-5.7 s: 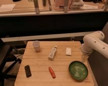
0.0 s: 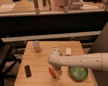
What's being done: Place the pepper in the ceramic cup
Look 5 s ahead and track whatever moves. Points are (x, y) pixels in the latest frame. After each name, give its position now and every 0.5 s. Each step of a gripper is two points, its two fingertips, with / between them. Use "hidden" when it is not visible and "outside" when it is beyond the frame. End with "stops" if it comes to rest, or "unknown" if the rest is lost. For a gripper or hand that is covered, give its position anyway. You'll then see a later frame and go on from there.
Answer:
robot's right gripper: (61, 75)/(53, 65) (60, 76)/(52, 67) (60, 76)/(51, 67) (60, 76)/(51, 67) (60, 76)/(51, 66) (59, 75)/(51, 66) (59, 75)/(50, 66) (59, 75)/(50, 66) (58, 73)/(51, 68) (56, 70)/(53, 68) (54, 68)/(53, 67)

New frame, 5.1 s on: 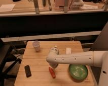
robot's right gripper: (54, 68)/(53, 67) (53, 67)/(52, 67) (53, 66)/(52, 66) (53, 66)/(52, 65) (53, 66)/(51, 65) (52, 66)/(52, 65) (52, 66)/(51, 65) (53, 67)/(50, 65) (52, 65)/(52, 65) (52, 67)/(50, 65) (52, 65)/(51, 65)

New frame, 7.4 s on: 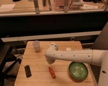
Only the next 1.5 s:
robot's right gripper: (50, 63)/(49, 63) (53, 67)/(48, 63) (55, 72)/(45, 65) (56, 73)/(44, 69)

